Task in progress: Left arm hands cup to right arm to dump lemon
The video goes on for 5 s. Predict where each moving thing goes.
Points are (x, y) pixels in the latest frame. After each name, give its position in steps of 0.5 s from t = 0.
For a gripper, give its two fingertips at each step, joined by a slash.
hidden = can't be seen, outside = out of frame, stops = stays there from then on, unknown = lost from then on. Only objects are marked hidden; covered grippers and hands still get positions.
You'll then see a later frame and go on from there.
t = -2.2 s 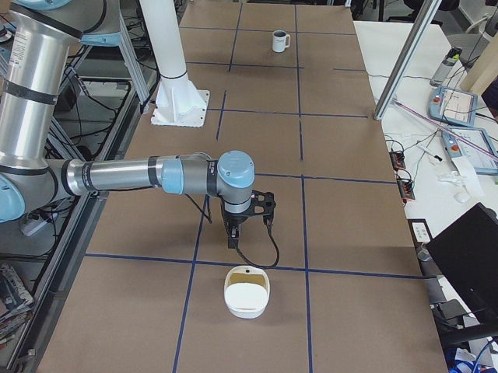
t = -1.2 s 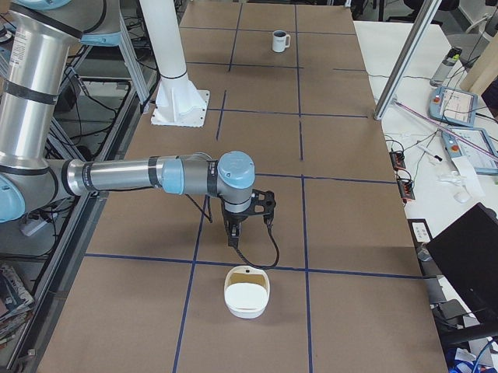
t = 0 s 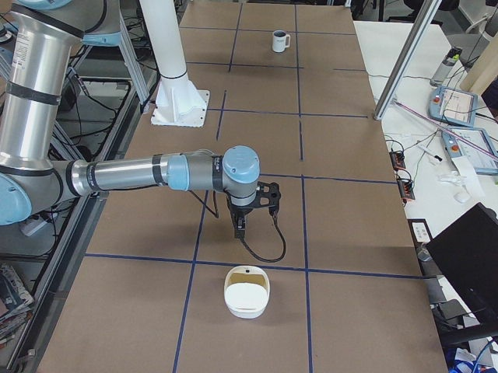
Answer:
white mug: (280, 41) (280, 41) (280, 41) (280, 41) (280, 41) (284, 42) (294, 44) (292, 52) (285, 61) (283, 64) (278, 65)
robot's left gripper: outside (274, 4)/(273, 10) (279, 21)/(279, 27) (277, 33)/(277, 39) (277, 37)/(278, 41) (288, 39)/(289, 39) (296, 38)/(296, 38) (291, 46)/(291, 46) (284, 54)/(285, 55) (281, 58)/(281, 58) (274, 60)/(275, 60)
robot's right gripper: (243, 205)/(243, 231) (258, 187)/(262, 211) (262, 179)/(268, 202) (262, 178)/(268, 201) (264, 175)/(270, 197) (282, 139)/(290, 159) (285, 102)/(293, 114) (272, 79)/(279, 88) (263, 66)/(270, 77) stops

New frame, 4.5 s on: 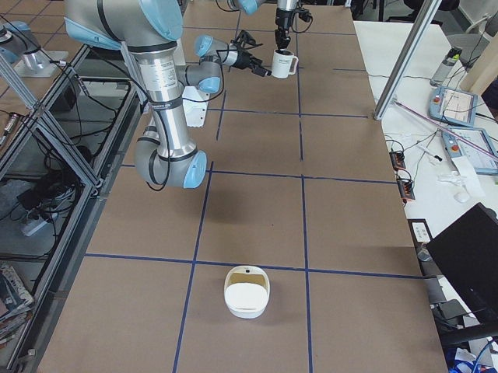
white mug: (283, 64) (278, 65) (273, 67) (270, 66) (268, 65) (266, 65) (271, 76) (277, 92) (282, 114) (289, 148) (279, 182)
robot's left gripper: (282, 58)/(282, 58) (275, 60)/(275, 60) (272, 60)/(272, 61) (270, 60)/(270, 60) (267, 58)/(267, 58) (270, 50)/(273, 52) (283, 35)/(290, 36) stops
robot's right gripper: (263, 64)/(271, 74) (263, 65)/(272, 75) (265, 66)/(273, 75) (265, 66)/(273, 75) (265, 67)/(273, 75) (264, 67)/(271, 76) (268, 77)/(275, 86) (277, 95)/(281, 108) (279, 116)/(283, 133) (285, 152)/(287, 172) (273, 196)/(268, 222)

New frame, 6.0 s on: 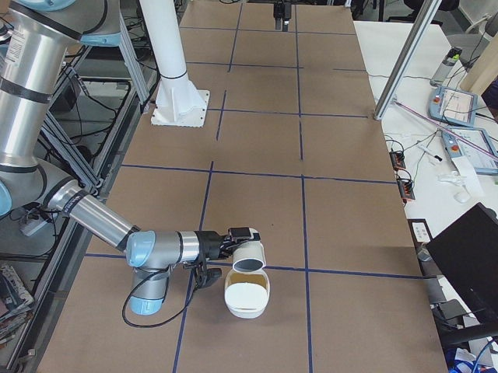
white mug: (248, 252) (255, 246) (262, 239) (271, 230) (289, 196) (306, 161) (318, 130) (311, 107) (305, 84) (298, 69) (292, 69)
robot's left gripper: (281, 31)/(287, 32) (280, 30)/(287, 31) (280, 30)/(287, 31) (280, 30)/(287, 31) (280, 31)/(287, 32) (280, 31)/(287, 33) (281, 33)/(288, 34) (287, 37)/(295, 39) (294, 41)/(302, 44) (296, 42)/(305, 46) (289, 44)/(298, 49)
robot's right gripper: (263, 238)/(249, 248) (272, 243)/(258, 238) (267, 249)/(255, 238) (283, 229)/(269, 220) (312, 193)/(296, 186) (325, 144)/(308, 154) (325, 117)/(313, 138) (324, 94)/(320, 117) (314, 77)/(315, 96) (296, 70)/(298, 83) (290, 71)/(293, 81)

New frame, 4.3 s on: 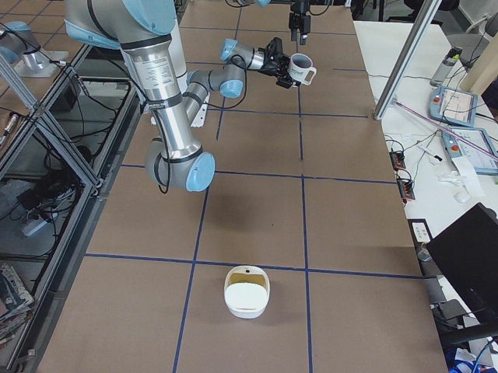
white mug: (300, 69) (294, 69) (289, 69) (287, 68) (285, 67) (284, 65) (289, 56) (284, 46) (271, 39) stops
robot's left gripper: (296, 43)/(305, 46) (294, 42)/(303, 46) (283, 49)/(291, 54) (281, 52)/(289, 57) (282, 55)/(287, 58) (283, 56)/(284, 57) (286, 49)/(287, 49) (283, 35)/(283, 35) (269, 31)/(269, 32) (266, 30)/(266, 30) (270, 33)/(270, 33)
robot's right gripper: (301, 70)/(303, 86) (291, 70)/(294, 80) (289, 72)/(292, 82) (286, 70)/(289, 79) (285, 67)/(289, 76) (284, 68)/(288, 77) (274, 79)/(278, 87) (271, 92)/(276, 101) (276, 110)/(283, 122) (282, 130)/(289, 144) (281, 147)/(289, 164)

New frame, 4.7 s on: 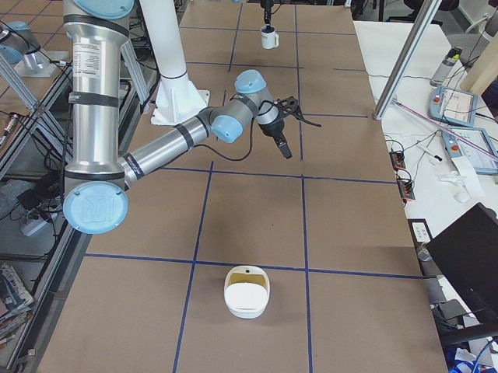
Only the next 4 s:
robot's left gripper: (269, 31)/(269, 31) (269, 35)/(269, 36) (273, 23)/(273, 27) (279, 1)/(278, 5) outside outside outside stops
robot's right gripper: (282, 140)/(290, 156) (278, 152)/(285, 171) (267, 170)/(271, 191) (256, 192)/(258, 216) (238, 213)/(238, 239) stops

